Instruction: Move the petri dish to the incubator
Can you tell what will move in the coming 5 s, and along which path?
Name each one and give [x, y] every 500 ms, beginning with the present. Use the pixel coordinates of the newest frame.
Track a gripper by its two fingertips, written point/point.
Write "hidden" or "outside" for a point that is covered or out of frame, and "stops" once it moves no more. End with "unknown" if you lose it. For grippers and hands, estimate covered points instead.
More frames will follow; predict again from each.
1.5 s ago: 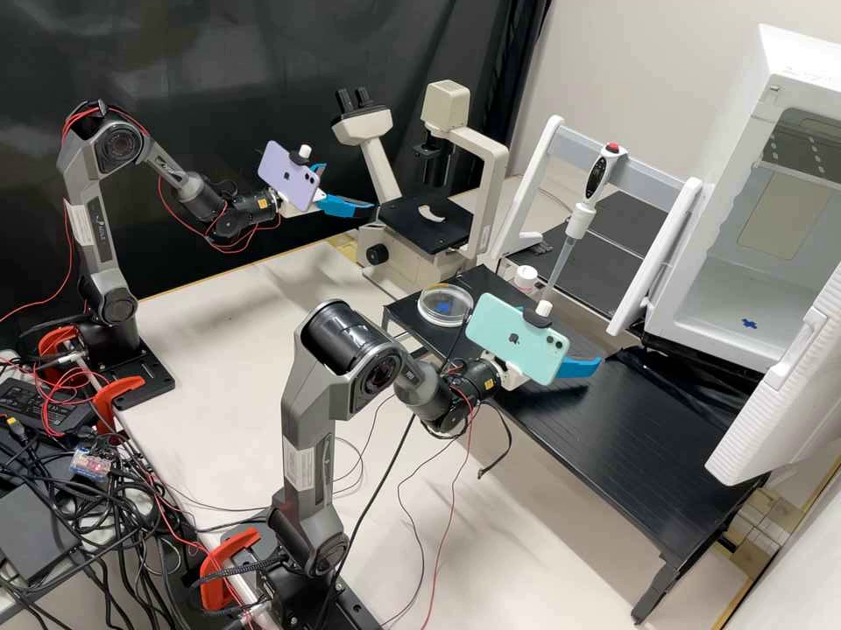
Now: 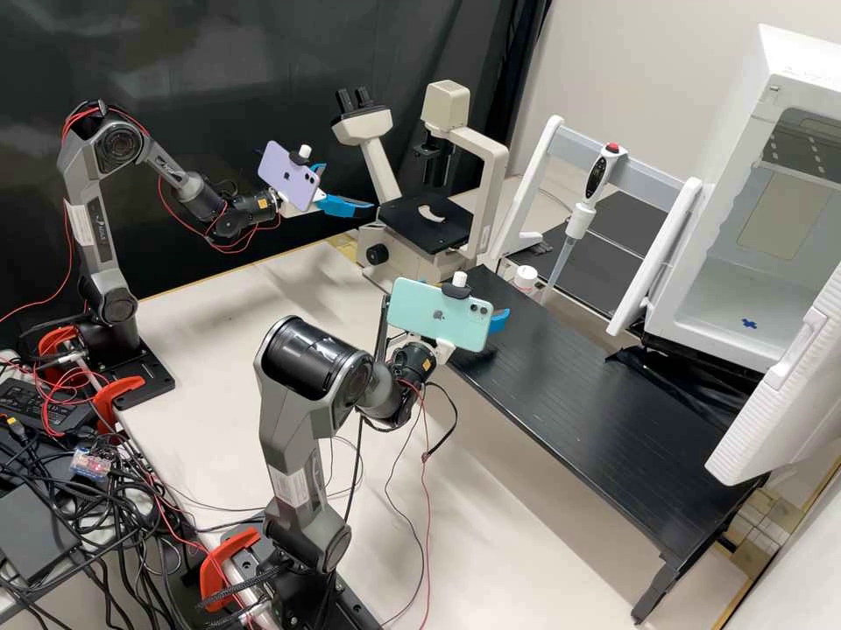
clear petri dish: hidden hidden hidden hidden hidden hidden [514, 312] [583, 325] [679, 345] [729, 346] [739, 329]
robot's right gripper: [509, 314]/[434, 284] [492, 312]/[416, 288] [466, 307]/[422, 294] [472, 308]/[428, 293] [474, 309]/[431, 293] [475, 309]/[431, 293] [507, 316]/[464, 295] [611, 335]/[568, 305] [717, 370]/[677, 329] [766, 369]/[729, 325] [773, 344]/[735, 306]

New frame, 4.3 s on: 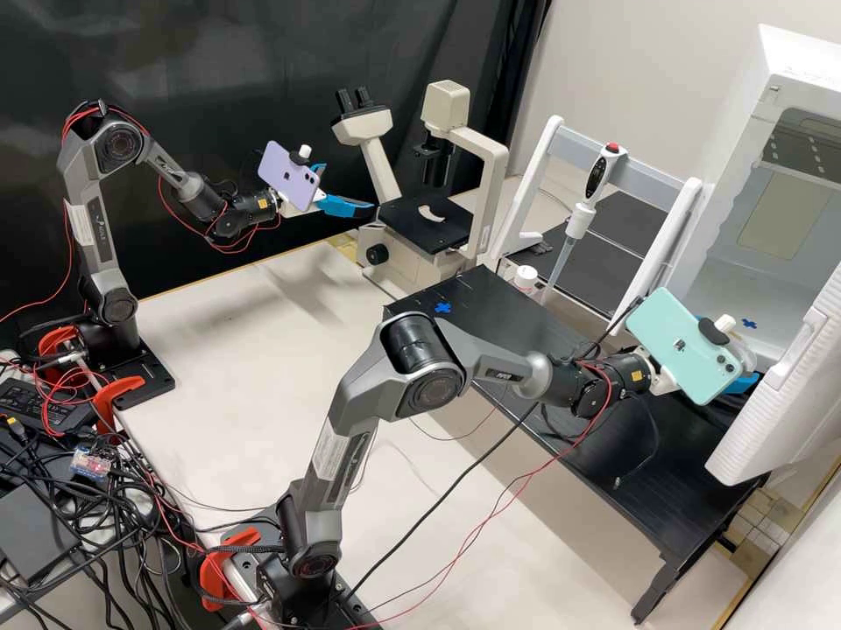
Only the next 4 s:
clear petri dish: [727, 353] [733, 335] [746, 322] [752, 319] stops
robot's right gripper: [753, 375]/[714, 331] [770, 352]/[732, 312] [783, 341]/[745, 303] [784, 332]/[746, 297] [797, 349]/[732, 290] [795, 353]/[731, 295] [783, 363]/[717, 307] [788, 398]/[729, 326] [750, 407]/[687, 325]

